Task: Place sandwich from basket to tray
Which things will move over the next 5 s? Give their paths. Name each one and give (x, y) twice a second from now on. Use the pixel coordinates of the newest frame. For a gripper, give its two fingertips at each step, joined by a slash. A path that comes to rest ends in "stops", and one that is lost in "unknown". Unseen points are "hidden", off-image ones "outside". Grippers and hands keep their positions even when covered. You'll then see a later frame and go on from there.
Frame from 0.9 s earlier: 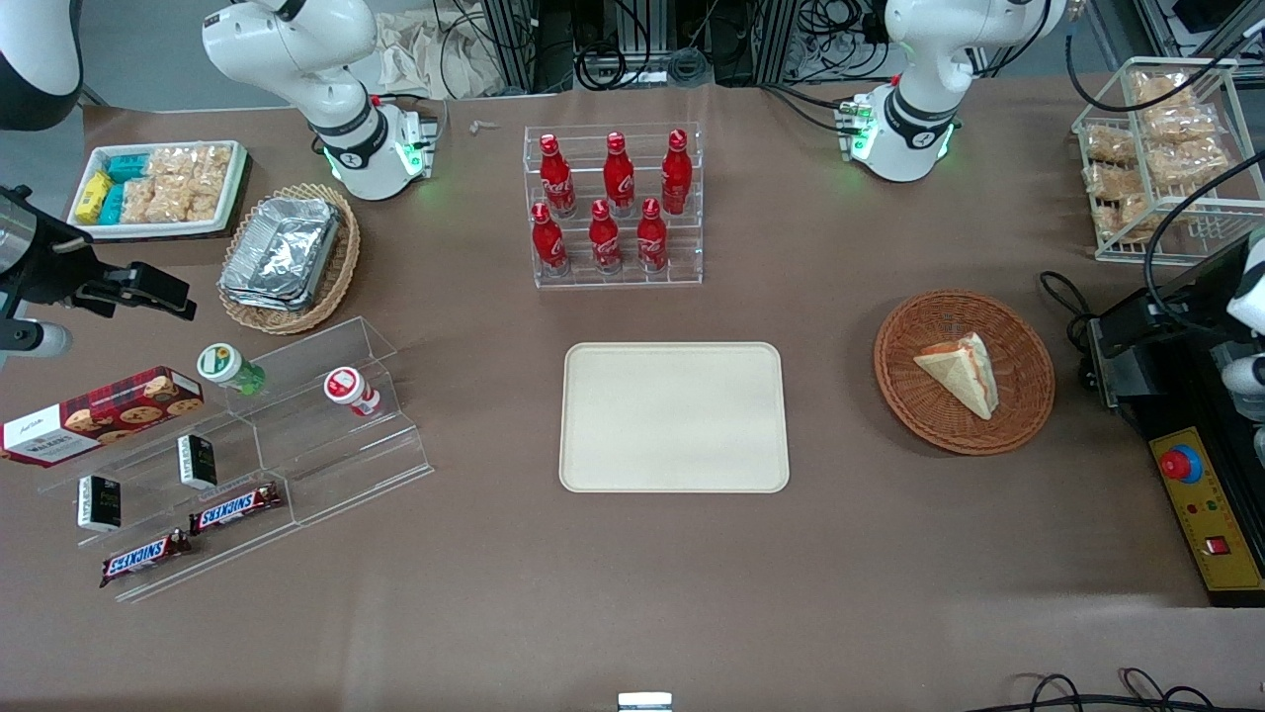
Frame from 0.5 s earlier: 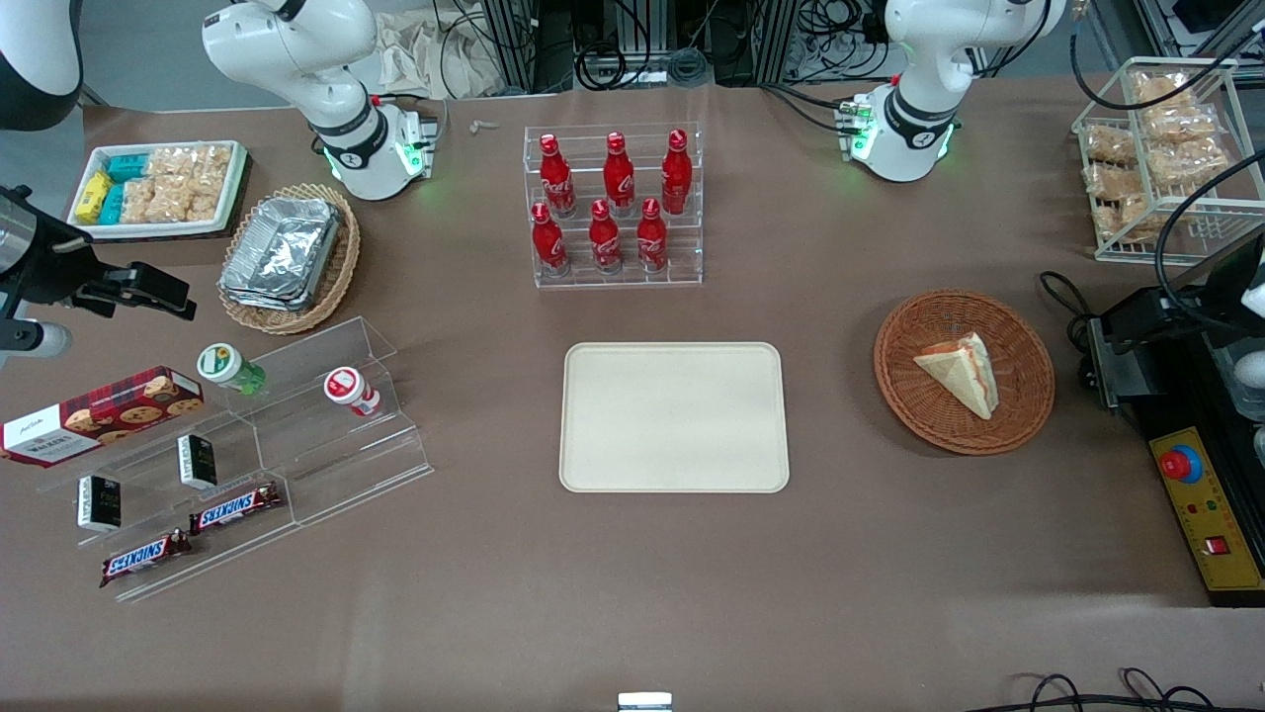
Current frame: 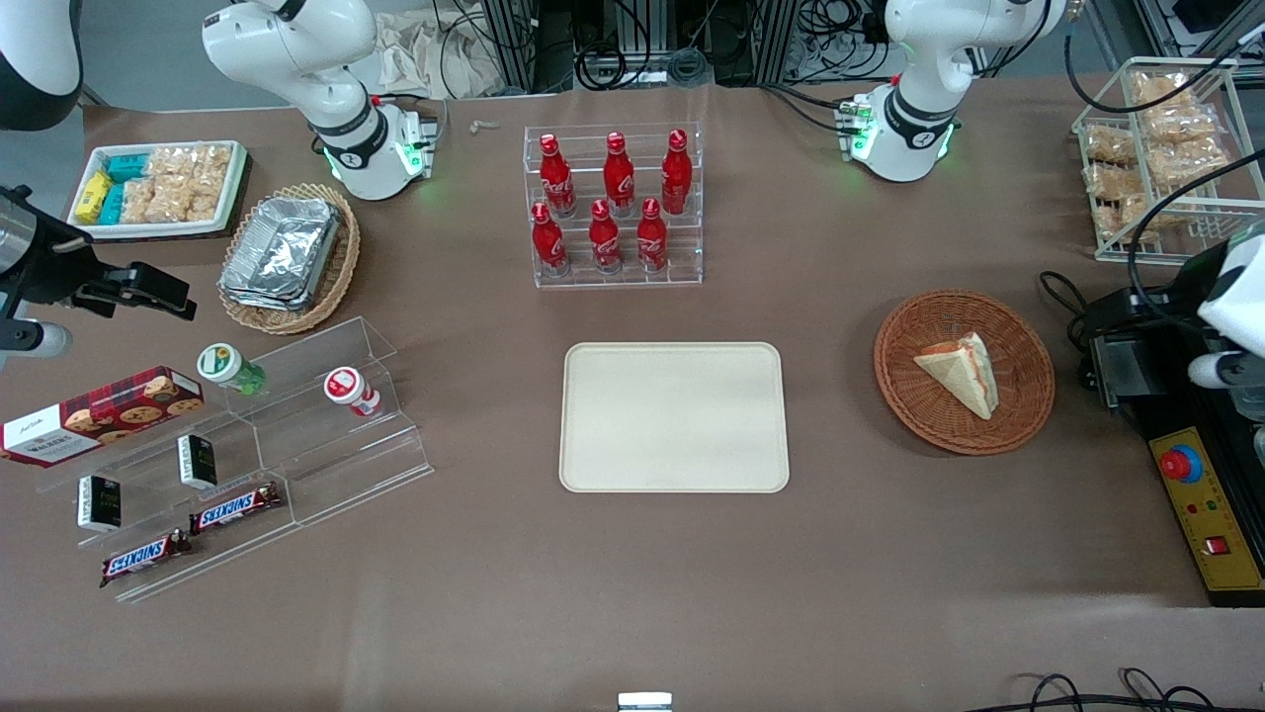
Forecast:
triangular sandwich: (961, 374) (961, 374) (961, 374) (961, 374) (961, 374) (961, 374) (973, 375) (955, 370) (926, 363) (903, 358) hidden
gripper: (1091, 331)/(1173, 326) (1036, 322)/(1105, 312) (997, 332)/(1053, 311) (963, 356)/(1007, 324) (950, 367)/(991, 333) (947, 367)/(978, 340) (962, 364)/(974, 352) (1004, 353)/(1012, 345) (1004, 339)/(1014, 332) (880, 337)/(891, 332) (791, 360)/(802, 358)

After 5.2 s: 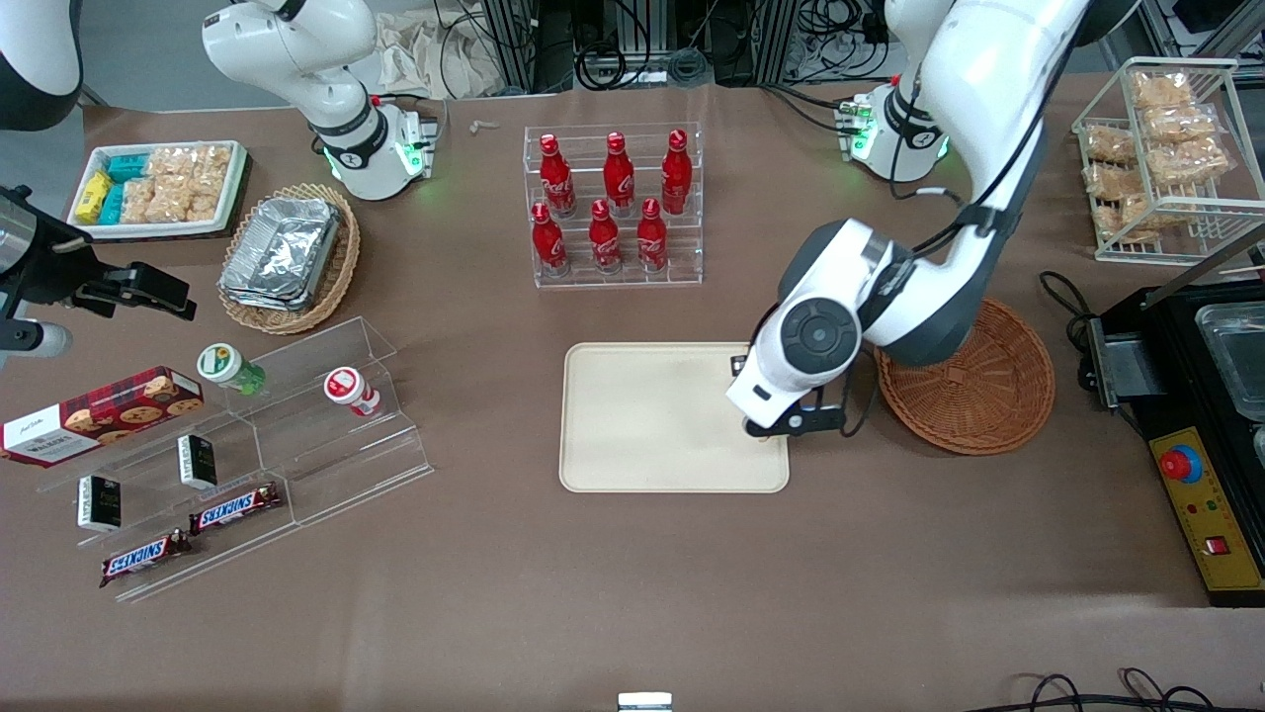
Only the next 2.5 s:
gripper: (770, 369)/(780, 367) (750, 393)/(759, 392) (741, 397)/(772, 395) (741, 408)/(797, 400) (860, 399)/(927, 388) (1016, 371)/(1096, 366)

